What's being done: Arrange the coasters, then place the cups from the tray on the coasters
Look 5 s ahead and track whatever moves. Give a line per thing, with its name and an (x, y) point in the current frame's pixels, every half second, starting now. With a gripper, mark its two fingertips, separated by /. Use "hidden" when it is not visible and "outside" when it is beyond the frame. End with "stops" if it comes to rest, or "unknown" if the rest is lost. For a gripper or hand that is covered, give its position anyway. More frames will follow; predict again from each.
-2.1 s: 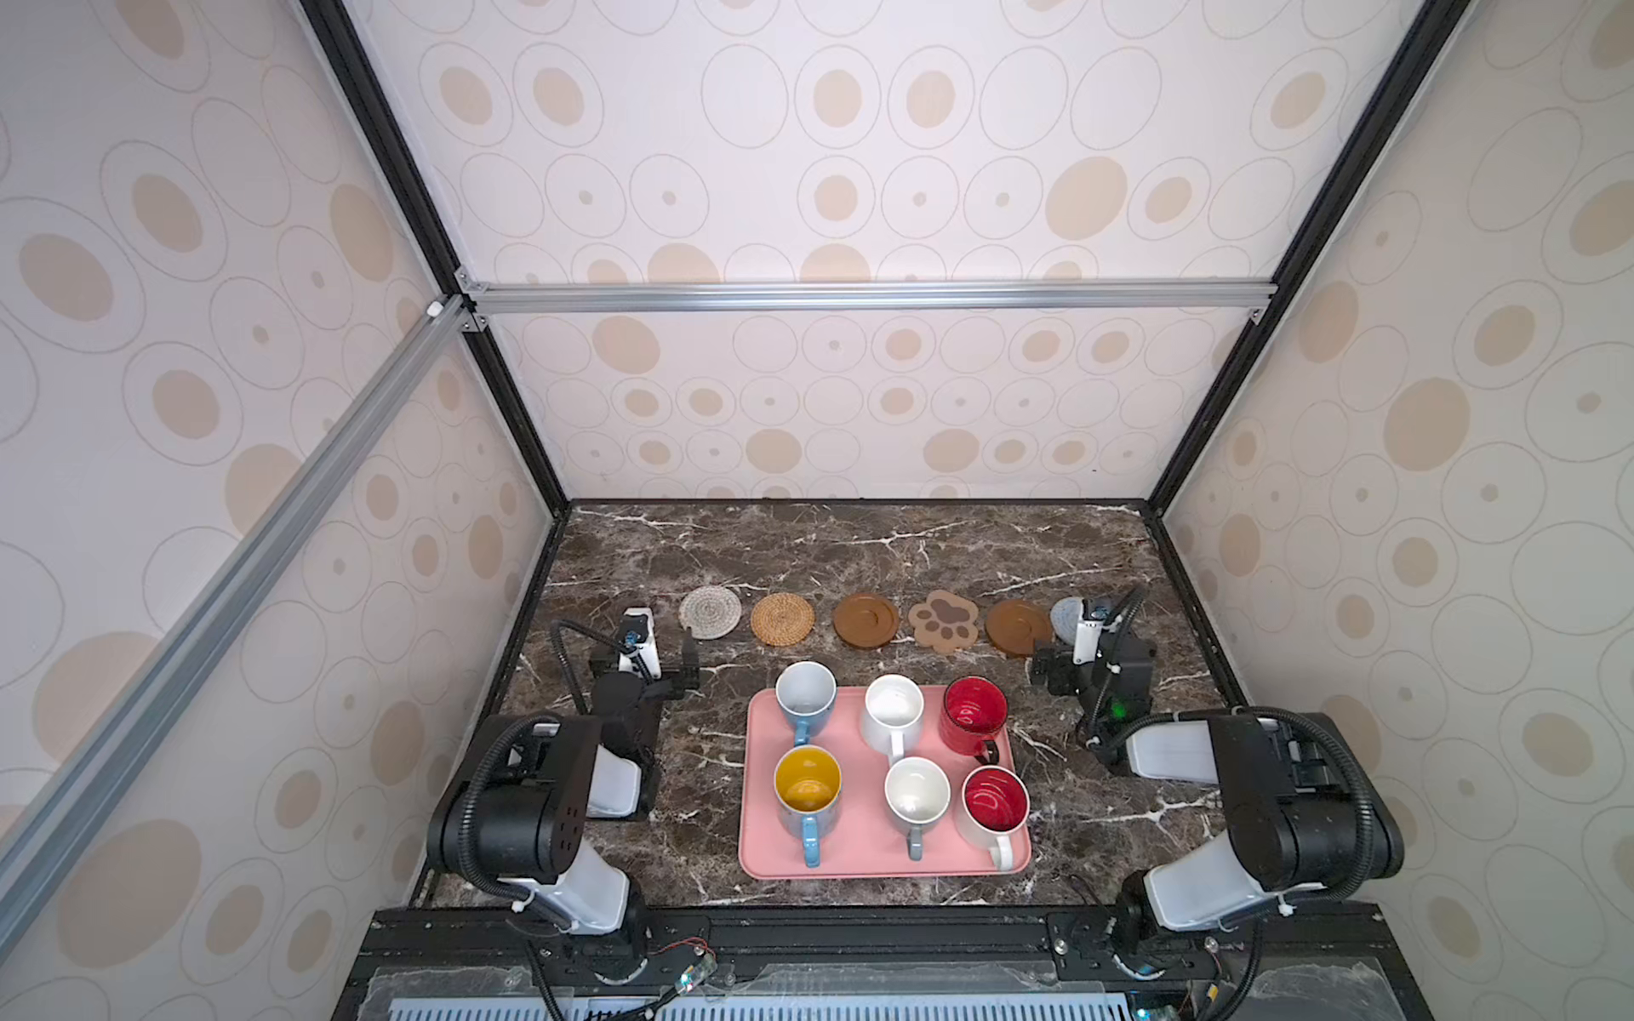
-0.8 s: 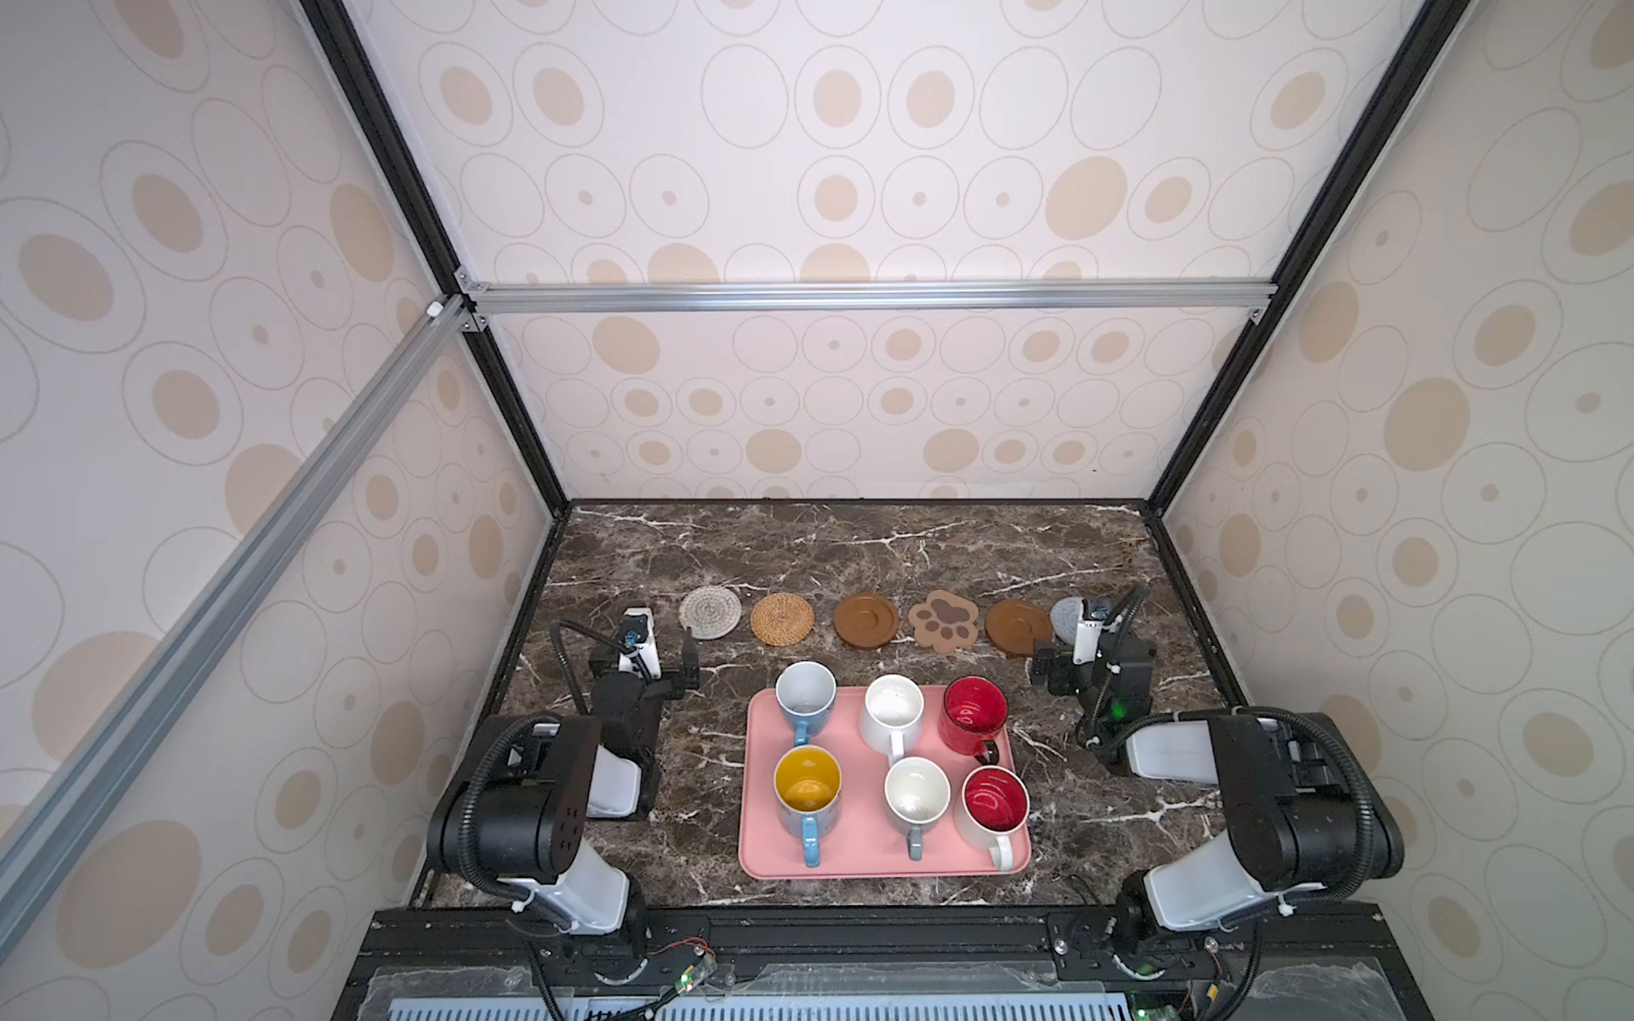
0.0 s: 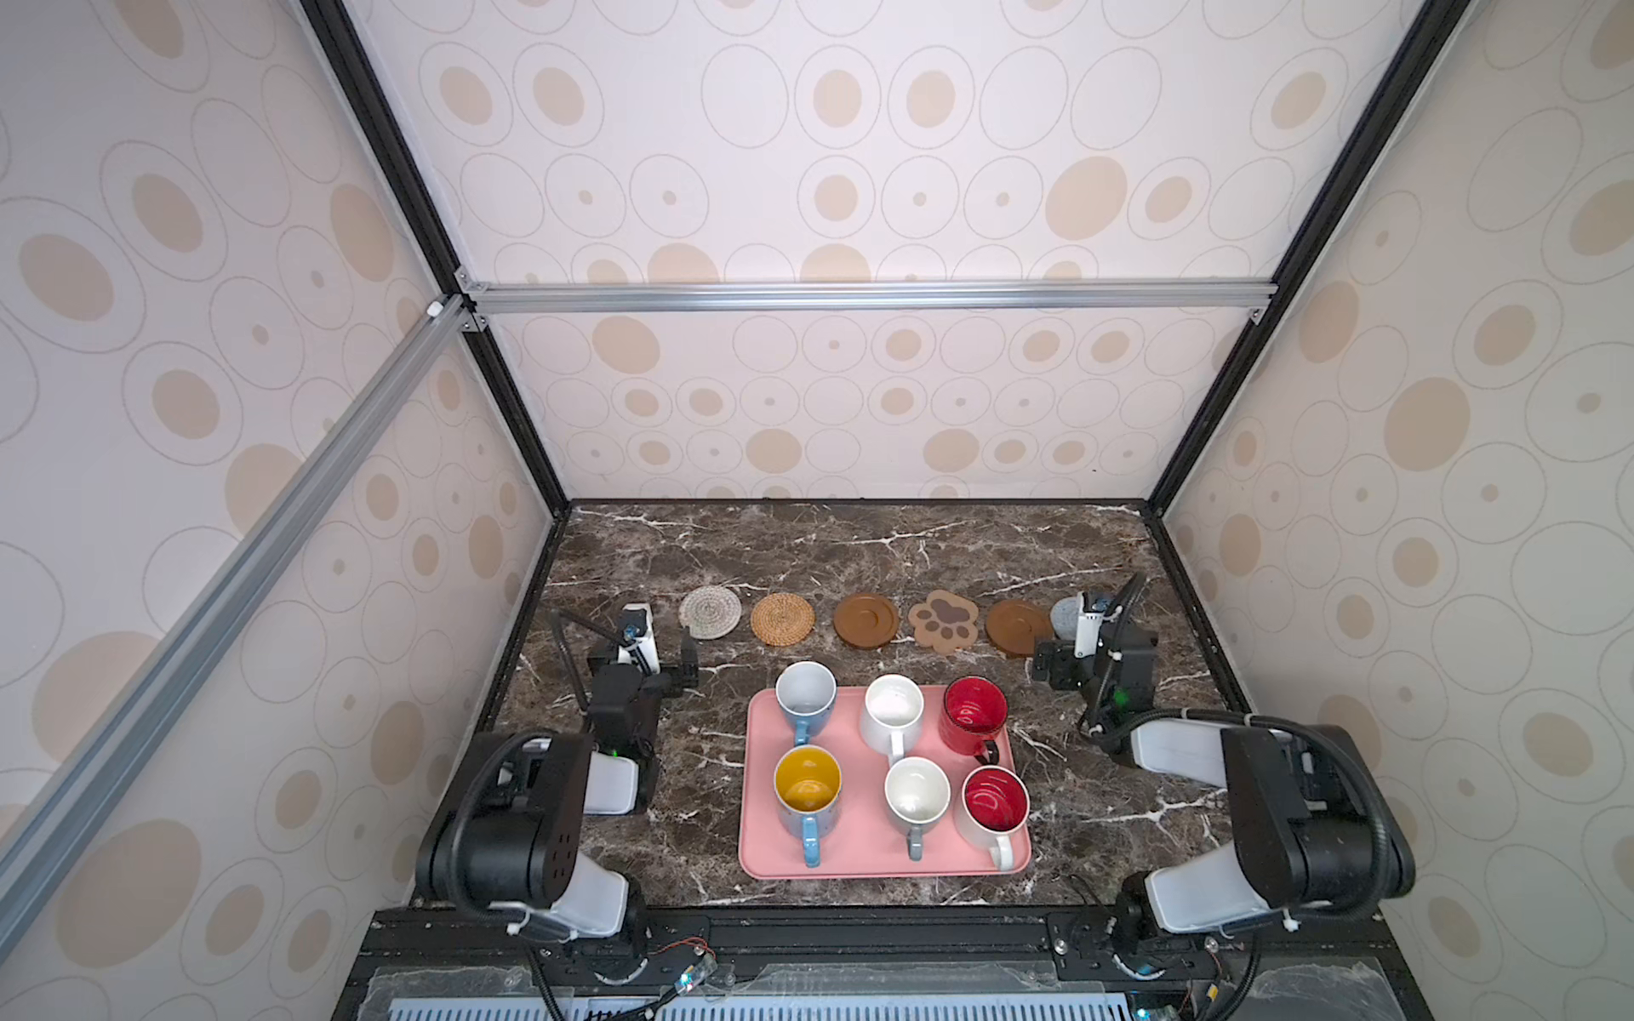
whitish woven round coaster: (710, 610) (710, 610) hidden hidden hidden hidden hidden hidden (768, 569) (789, 564) (789, 564)
robot's left gripper: (619, 630)/(685, 630) (646, 596)/(707, 585) (705, 625)/(759, 610) (716, 616)/(766, 598) (703, 625)/(756, 606) (697, 623)/(750, 606) (700, 612)/(752, 594) (719, 593)/(766, 571) (754, 569)/(799, 550) (772, 568)/(817, 551) (772, 567)/(818, 550)
robot's right gripper: (1035, 638)/(1097, 639) (1050, 611)/(1113, 630) (1025, 657)/(1083, 680) (994, 669)/(1050, 685) stops

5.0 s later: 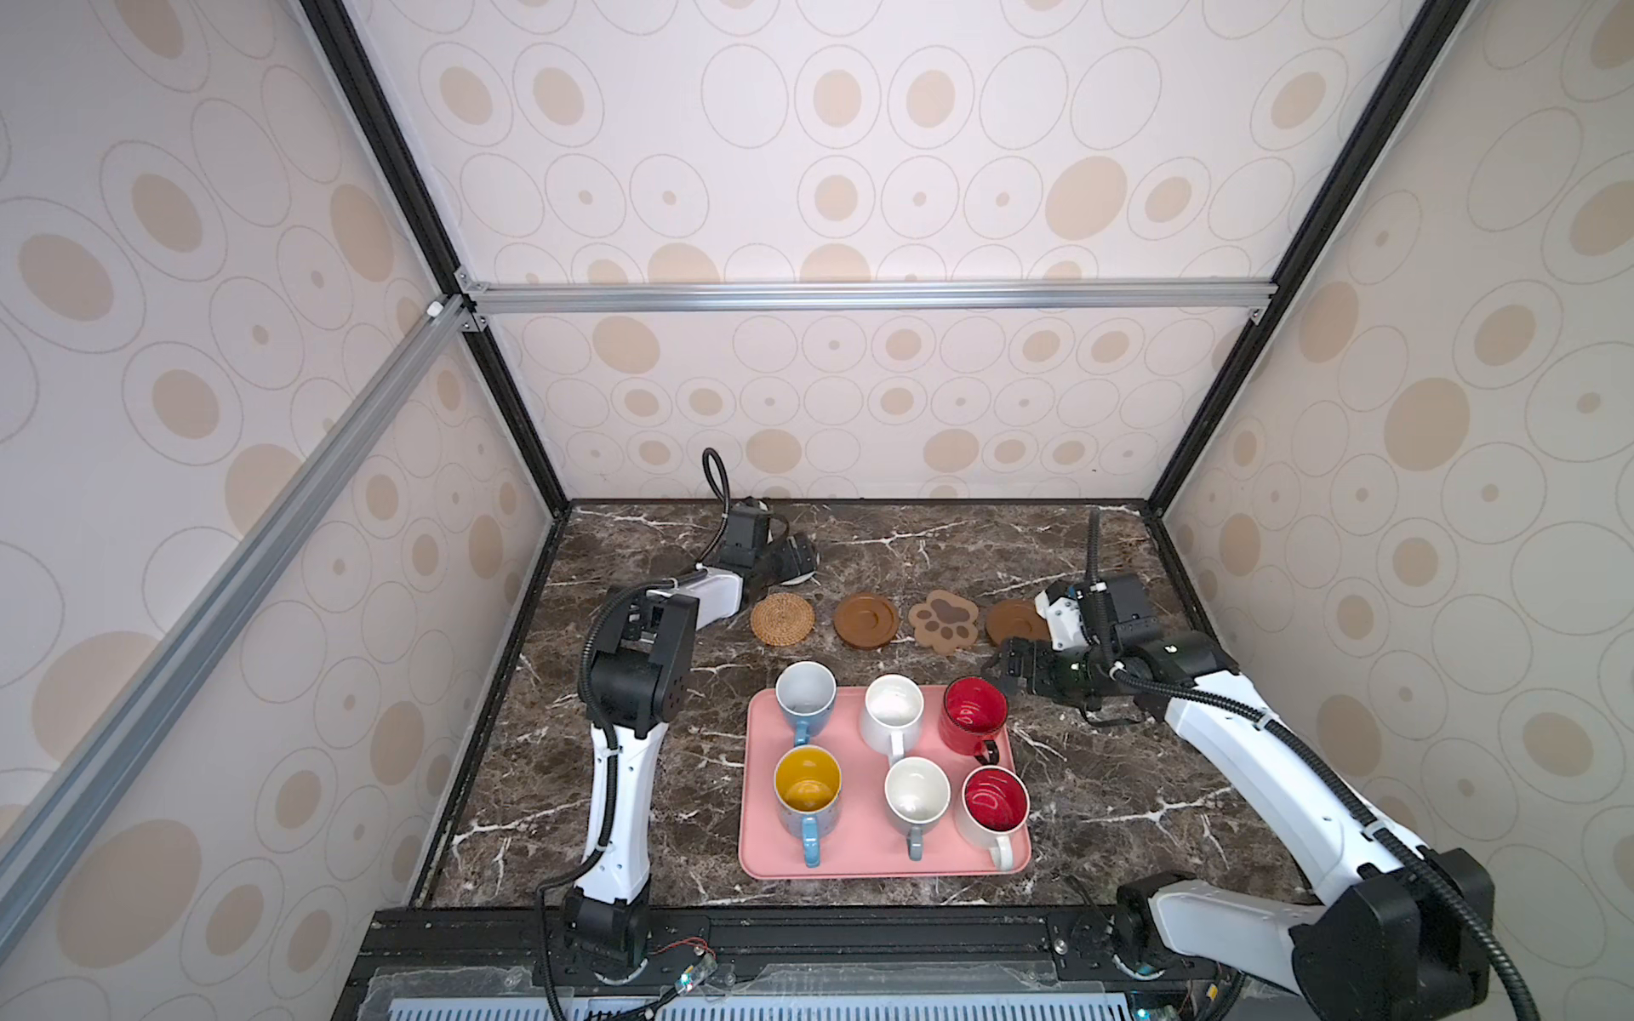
robot's left gripper: (772, 567)/(818, 550) (777, 564)/(822, 545) (761, 574)/(808, 553) (763, 598)/(813, 577) (766, 609)/(815, 587) (781, 613)/(828, 592) (788, 607)/(836, 588) (780, 621)/(828, 600) (779, 633)/(828, 613) (781, 624)/(830, 604) (787, 537)/(839, 517)
robot's right gripper: (983, 672)/(1041, 688) (989, 674)/(1048, 689) (987, 677)/(1045, 693) (978, 673)/(1035, 688) (962, 671)/(1020, 686) (960, 669)/(1020, 682) (961, 669)/(1021, 682) (960, 676)/(1020, 689) (958, 675)/(1018, 688) (960, 673)/(1020, 685) (947, 623)/(1006, 632)

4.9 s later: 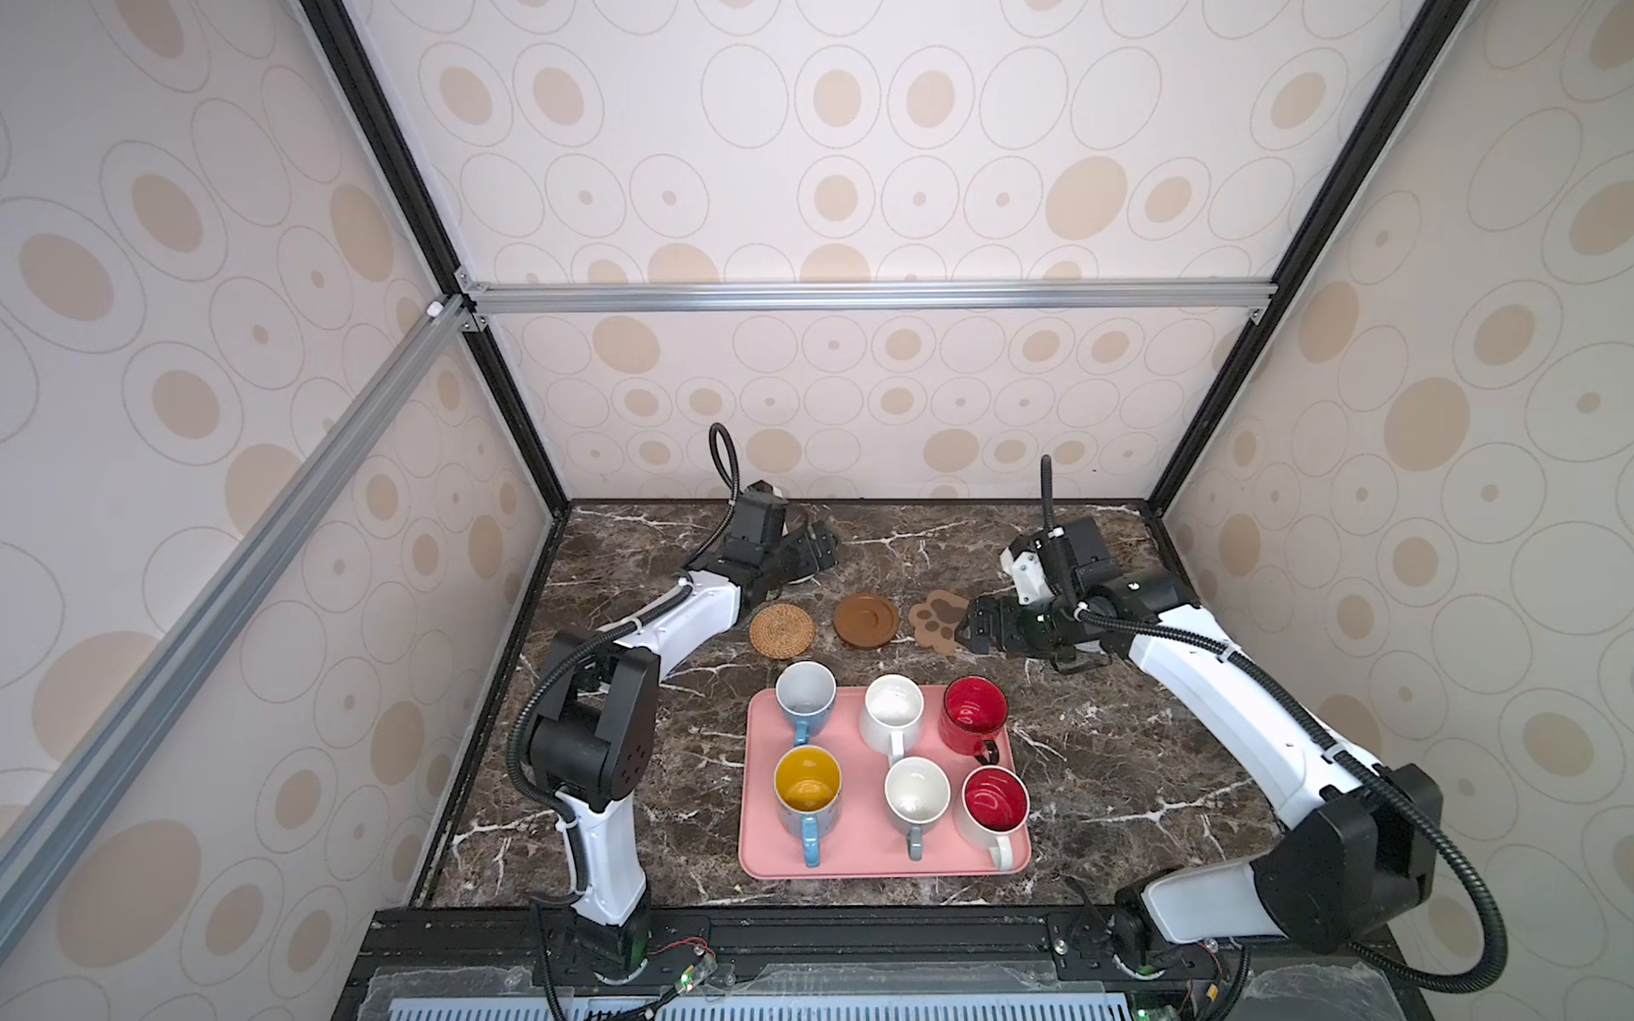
brown wooden round coaster: (866, 620) (866, 620) (866, 620) (866, 620) (865, 619) (862, 608) (862, 585) (865, 570) stops
robot's left gripper: (788, 559)/(839, 540) (789, 481)/(844, 464) (766, 514)/(821, 495) (757, 544)/(812, 524) (756, 567)/(811, 547) (751, 600)/(807, 581) (744, 626)/(801, 607) (742, 637)/(799, 617) stops
robot's right gripper: (957, 637)/(1017, 646) (902, 589)/(955, 600) (859, 590)/(905, 601) (824, 600)/(866, 611) (821, 610)/(866, 621) (816, 587)/(861, 603) (827, 552)/(867, 575) (827, 534)/(862, 563) (826, 532)/(860, 563) (846, 524)/(881, 555) (865, 530)/(900, 560)

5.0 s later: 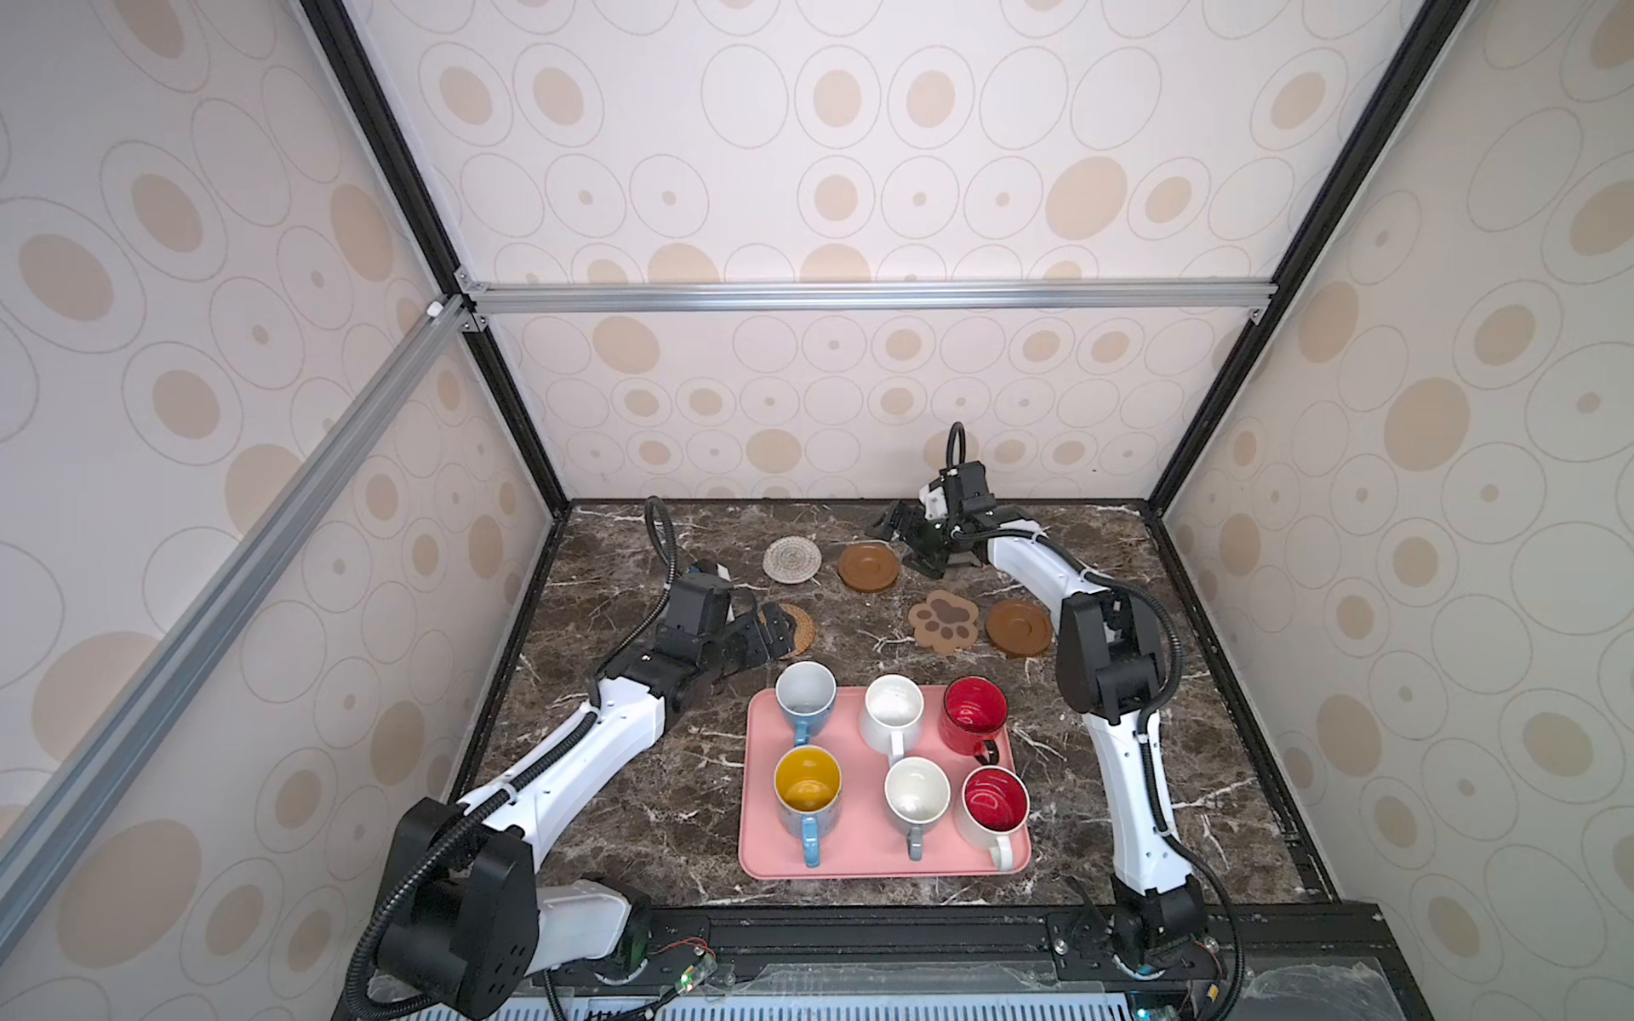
paw-shaped cork coaster: (945, 623) (945, 623) (945, 623) (945, 623) (945, 623) (945, 623) (945, 623) (945, 622) (947, 615) (945, 595) (952, 582)
robot's right gripper: (865, 531)/(900, 562) (861, 553)/(894, 587) (857, 545)/(885, 581) (865, 549)/(899, 582) (908, 585)/(959, 596) (936, 650)/(994, 646) (931, 657)/(983, 652) (934, 663)/(978, 659) (934, 649)/(972, 648) (930, 627)/(966, 628) (937, 612)/(972, 613)

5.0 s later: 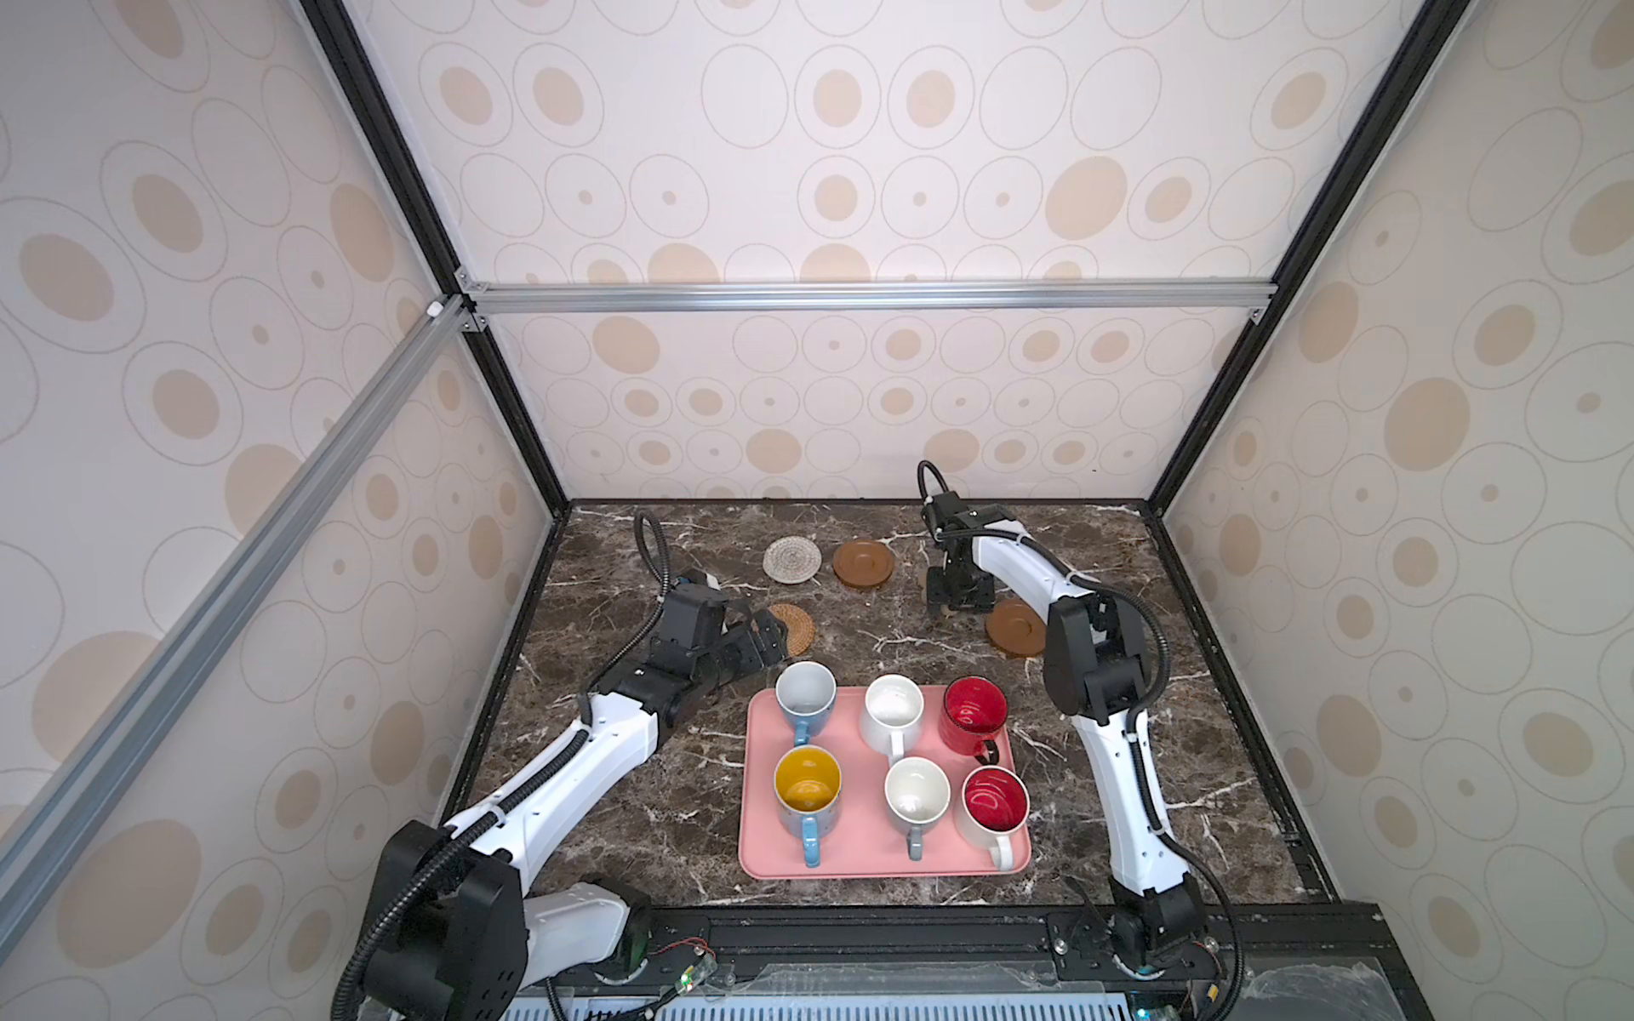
robot's right gripper: (937, 612)/(972, 613) (933, 605)/(967, 605) (931, 602)/(964, 600) (929, 599)/(963, 596) (935, 595)/(970, 594) (932, 596)/(970, 595) (956, 580)/(1000, 579) (979, 610)/(1021, 614) (975, 625)/(1016, 629) (970, 631)/(1013, 636) (943, 632)/(984, 638)

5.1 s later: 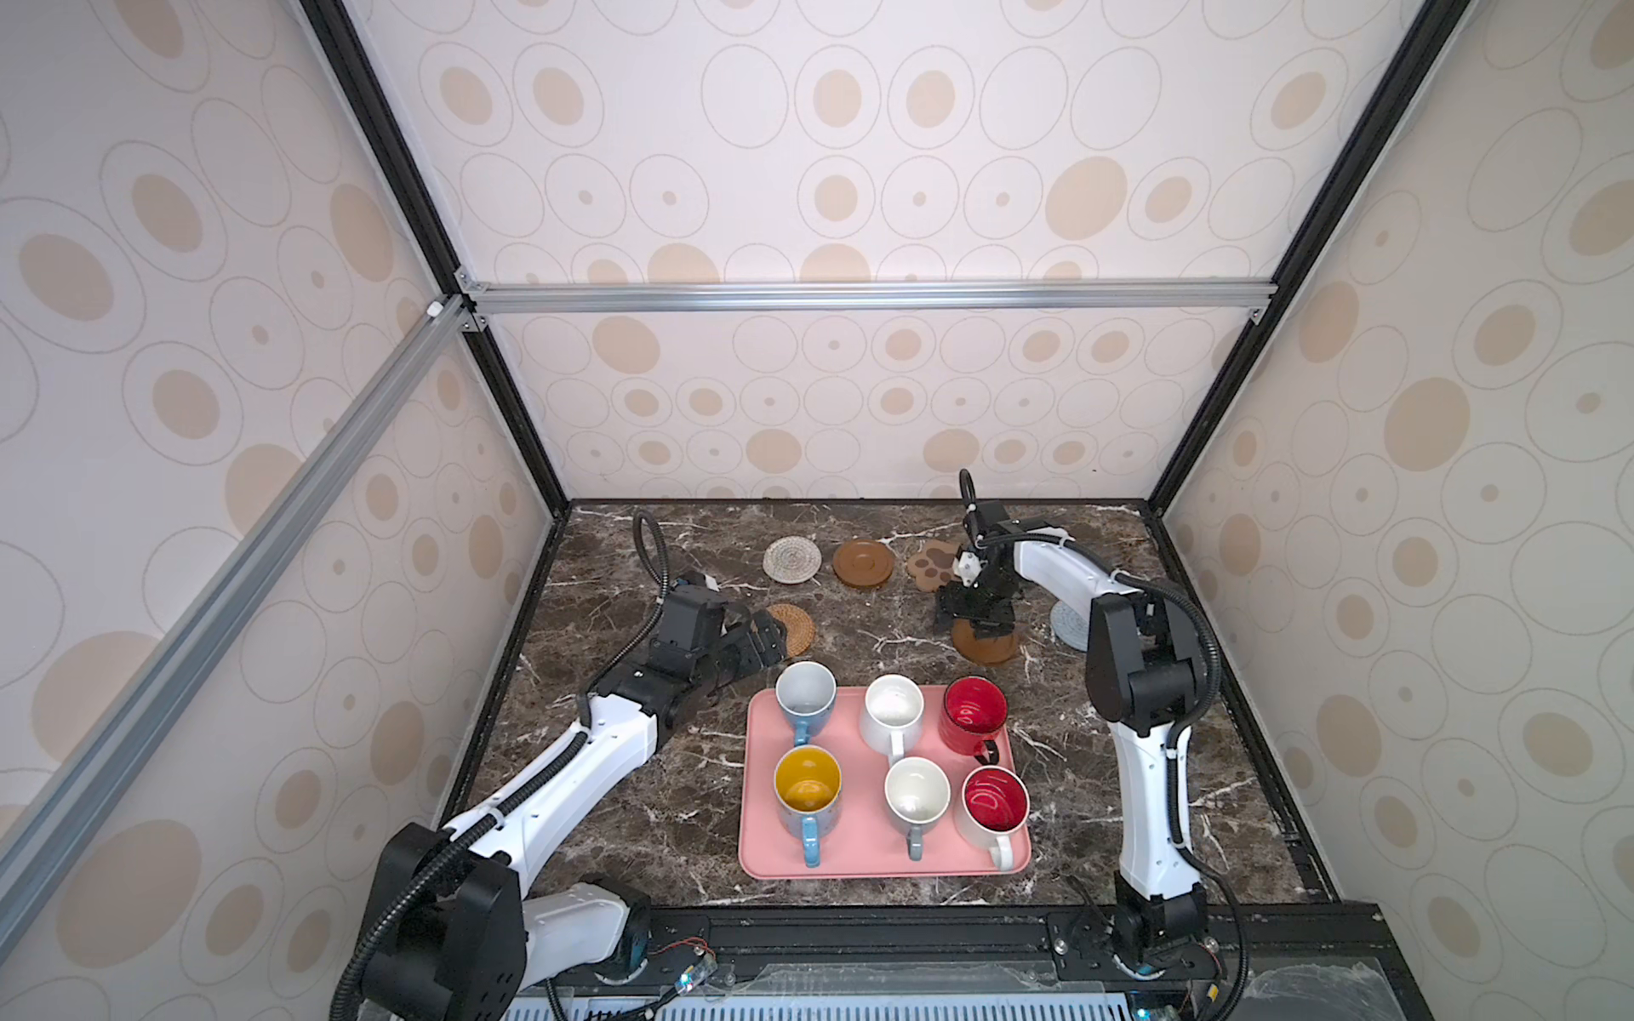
brown wooden round coaster: (985, 638) (927, 638) (898, 636) (871, 638) stops
robot's right gripper: (932, 633)/(973, 639) (880, 632)/(918, 640) (848, 624)/(885, 636) (828, 623)/(863, 638) (828, 621)/(862, 637) (827, 620)/(862, 637) (827, 619)/(862, 636) (823, 613)/(858, 630) (823, 612)/(858, 628) (828, 615)/(865, 628) (833, 613)/(871, 624)

